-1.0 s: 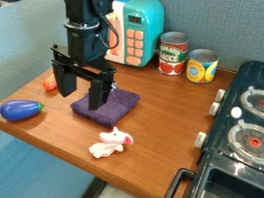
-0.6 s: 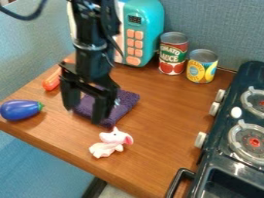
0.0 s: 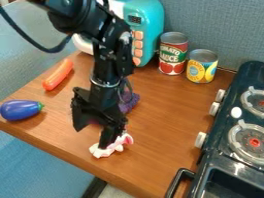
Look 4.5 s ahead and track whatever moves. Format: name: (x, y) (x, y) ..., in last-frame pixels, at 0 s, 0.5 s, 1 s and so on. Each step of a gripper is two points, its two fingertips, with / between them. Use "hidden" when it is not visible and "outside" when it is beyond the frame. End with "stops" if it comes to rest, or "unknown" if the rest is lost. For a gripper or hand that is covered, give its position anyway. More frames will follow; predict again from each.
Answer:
pink plush toy: (111, 143) (111, 143) (112, 144) (111, 135) (125, 93) (158, 80) (174, 91) (177, 101) stops
black robot gripper: (80, 130)/(104, 148) (82, 140)/(105, 157) (93, 145)/(112, 159) (94, 141)/(107, 150) (109, 100)/(121, 106) (144, 87)/(156, 91) (161, 97)/(172, 102) (163, 107)/(176, 112) (152, 101)/(175, 109) (135, 85)/(162, 95)

